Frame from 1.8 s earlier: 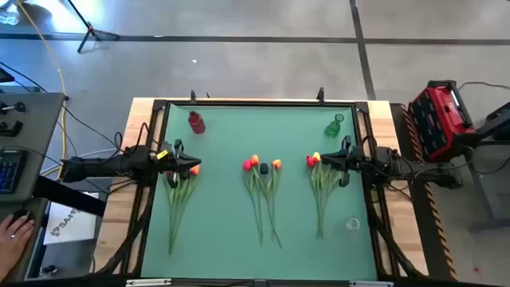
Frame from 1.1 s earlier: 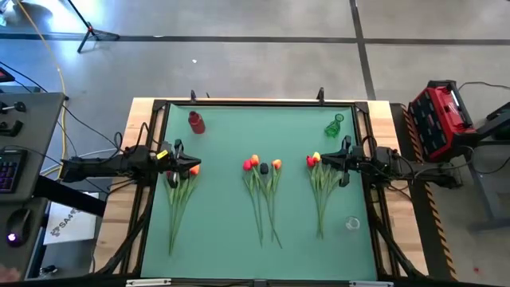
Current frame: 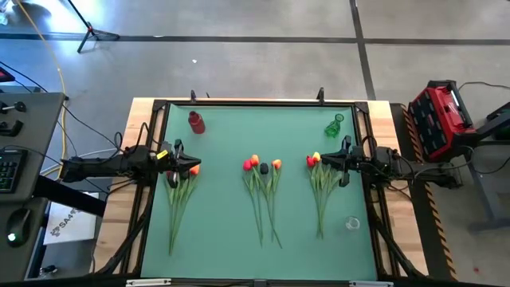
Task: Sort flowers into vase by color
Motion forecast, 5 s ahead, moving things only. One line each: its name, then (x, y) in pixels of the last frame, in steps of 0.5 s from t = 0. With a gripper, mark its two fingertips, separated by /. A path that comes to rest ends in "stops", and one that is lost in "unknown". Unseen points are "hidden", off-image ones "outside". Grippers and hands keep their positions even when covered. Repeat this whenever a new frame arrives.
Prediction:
robot's left gripper: (201, 162)/(201, 162) (201, 162)/(201, 162) (201, 158)/(201, 158) (201, 156)/(201, 156) (200, 152)/(200, 152) (198, 145)/(198, 145) (200, 150)/(201, 151) (204, 152)/(205, 155) (214, 149)/(214, 152) (226, 149)/(227, 151) (228, 159)/(230, 160)
robot's right gripper: (320, 156)/(320, 156) (320, 156)/(320, 156) (320, 156)/(320, 156) (320, 156)/(320, 156) (320, 156)/(320, 156) (331, 135)/(331, 135) (347, 119)/(347, 119) (333, 129)/(333, 129) (322, 125)/(322, 125) (313, 144)/(313, 144) (330, 160)/(332, 160)

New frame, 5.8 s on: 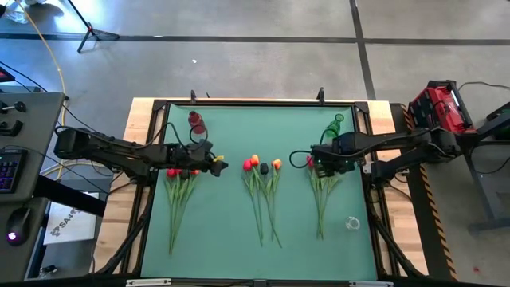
black tulip: (328, 188) (328, 188) (328, 188) (328, 188) (328, 188) (328, 188) (328, 188) (328, 188) (331, 191) (331, 177) (340, 158)
robot's right gripper: (331, 173)/(340, 171) (334, 166)/(343, 165) (329, 170)/(337, 169) (331, 179)/(339, 179) (334, 180)/(341, 180) (334, 176)/(342, 176) (330, 170)/(337, 170) (333, 172)/(334, 172) (329, 172)/(330, 172) (329, 156)/(329, 156) (337, 144)/(337, 144)

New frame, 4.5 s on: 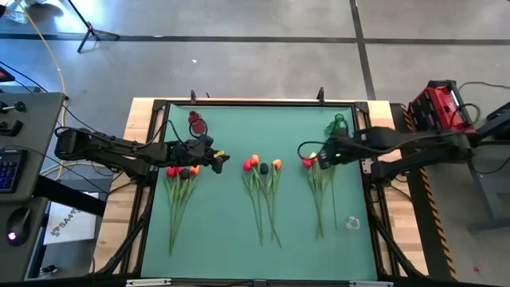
black tulip: (331, 177) (340, 158) (352, 169) (364, 180) (364, 193) (364, 196) (366, 196) (366, 196) (364, 200) (362, 207) (360, 208)
robot's right gripper: (329, 156)/(329, 156) (337, 144)/(337, 144) (350, 153)/(350, 153) (362, 168)/(362, 168) (362, 190)/(362, 190) (361, 196)/(361, 196) (365, 189)/(365, 189) (366, 188)/(366, 188) (362, 194)/(362, 194) (363, 204)/(363, 203) (366, 212)/(366, 204)

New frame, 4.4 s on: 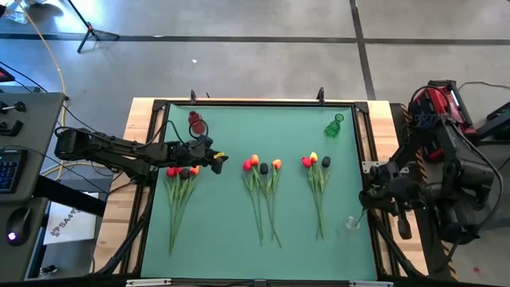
black tulip: (323, 187) (323, 187) (323, 187) (323, 187) (323, 187) (323, 187) (323, 187) (323, 187) (323, 187) (327, 184) (331, 160)
robot's left gripper: (223, 155)/(228, 158) (228, 153)/(232, 156) (229, 154)/(233, 157) (230, 155)/(233, 159) (234, 157)/(237, 161) (235, 161)/(237, 165) (235, 162)/(236, 167) (235, 165)/(236, 170) (234, 163)/(236, 168) (232, 166)/(234, 171) (230, 172)/(231, 178)
robot's right gripper: (363, 202)/(363, 202) (365, 211)/(365, 203) (369, 204)/(368, 197) (360, 150)/(360, 146) (331, 132)/(337, 130) (325, 149)/(333, 149) (326, 168)/(332, 168) (324, 171)/(330, 171) (323, 170)/(327, 170) (322, 168)/(322, 168) (316, 142)/(316, 142)

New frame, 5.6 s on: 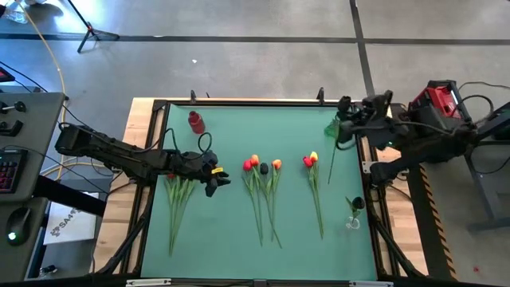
black tulip: (356, 209) (356, 209) (356, 209) (355, 210) (355, 222) stops
black tulip: (337, 132) (352, 136) (364, 158) (359, 189) (362, 207) (360, 209) (359, 210) (356, 210) (363, 210) (357, 209) (357, 209)
robot's left gripper: (229, 177)/(230, 182) (233, 167)/(235, 171) (231, 164)/(234, 168) (231, 161)/(234, 164) (231, 161)/(234, 164) (231, 161)/(234, 164) (231, 161)/(234, 165) (231, 161)/(234, 164) (231, 162)/(234, 165) (231, 161)/(234, 165) (231, 171)/(233, 175)
robot's right gripper: (339, 113)/(339, 113) (349, 123)/(349, 123) (359, 151)/(359, 151) (355, 184)/(355, 184) (357, 201)/(357, 201) (357, 204)/(357, 204) (357, 207)/(357, 204) (360, 210)/(360, 206) (362, 200)/(362, 196) (344, 166)/(345, 163) (301, 146)/(304, 144)

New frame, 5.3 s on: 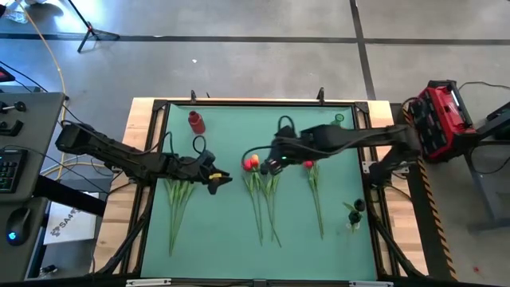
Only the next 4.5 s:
black tulip: (268, 195) (268, 195) (268, 195) (269, 194) (282, 183) (304, 166) (326, 149) (345, 160) (362, 178) (374, 206)
orange tulip: (273, 190) (273, 190) (273, 190) (273, 190) (276, 189) (281, 188) (286, 187) stops
robot's left gripper: (229, 176)/(232, 180) (223, 190)/(225, 195) (217, 193)/(220, 198) (216, 195)/(219, 200) (216, 195)/(218, 200) (217, 192)/(220, 197) (218, 185)/(222, 190) (219, 183)/(222, 187) (226, 178)/(229, 182) (226, 178)/(230, 181)
robot's right gripper: (278, 156)/(281, 154) (262, 170)/(265, 169) (263, 176)/(266, 175) (264, 177)/(266, 175) (264, 169)/(264, 169) (274, 136)/(274, 136) (321, 127)/(321, 127) (349, 137)/(349, 137) (359, 163)/(359, 163) (369, 208)/(369, 208)

